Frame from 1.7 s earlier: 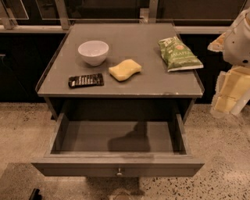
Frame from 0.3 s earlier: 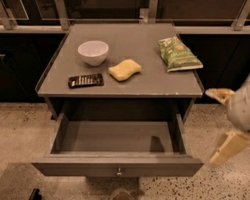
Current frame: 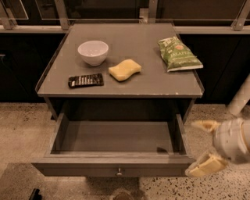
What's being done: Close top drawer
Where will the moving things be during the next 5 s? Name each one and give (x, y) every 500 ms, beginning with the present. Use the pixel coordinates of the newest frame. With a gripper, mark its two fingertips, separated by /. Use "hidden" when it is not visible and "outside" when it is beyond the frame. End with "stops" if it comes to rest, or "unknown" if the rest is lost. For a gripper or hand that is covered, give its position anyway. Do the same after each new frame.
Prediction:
gray top drawer: (119, 137) (119, 137) (119, 137) (119, 137) (119, 137) (119, 137) (120, 137) (119, 136) (119, 136) (119, 135) (119, 132)
robot gripper: (192, 124)/(187, 173) (187, 140)/(184, 158) (185, 149)/(184, 155) (183, 153)/(183, 157) (178, 154)/(178, 157) (179, 154)/(179, 157) (180, 154)/(180, 157) (180, 154)/(180, 157) (184, 157)/(184, 160) (180, 159)/(180, 162) (175, 159)/(175, 163)

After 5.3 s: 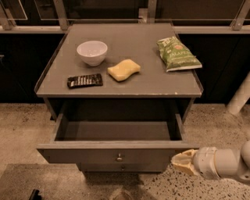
gray top drawer: (118, 129) (120, 125) (120, 120) (120, 120) (120, 118) (120, 116) (119, 114) stops
robot gripper: (172, 158)/(171, 162) (169, 152)/(169, 156) (164, 138)/(164, 141) (163, 137)/(163, 140) (162, 134)/(162, 137) (160, 129)/(160, 133) (158, 125)/(158, 128) (159, 124)/(159, 127) (157, 123)/(157, 126) (165, 129)/(164, 132) (165, 129)/(164, 132)

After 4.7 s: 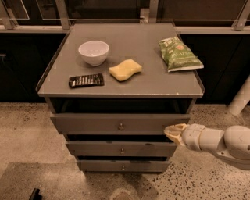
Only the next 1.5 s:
robot gripper: (165, 129)/(164, 132) (165, 129)/(164, 132) (177, 127)/(164, 147) (190, 124)/(164, 161)

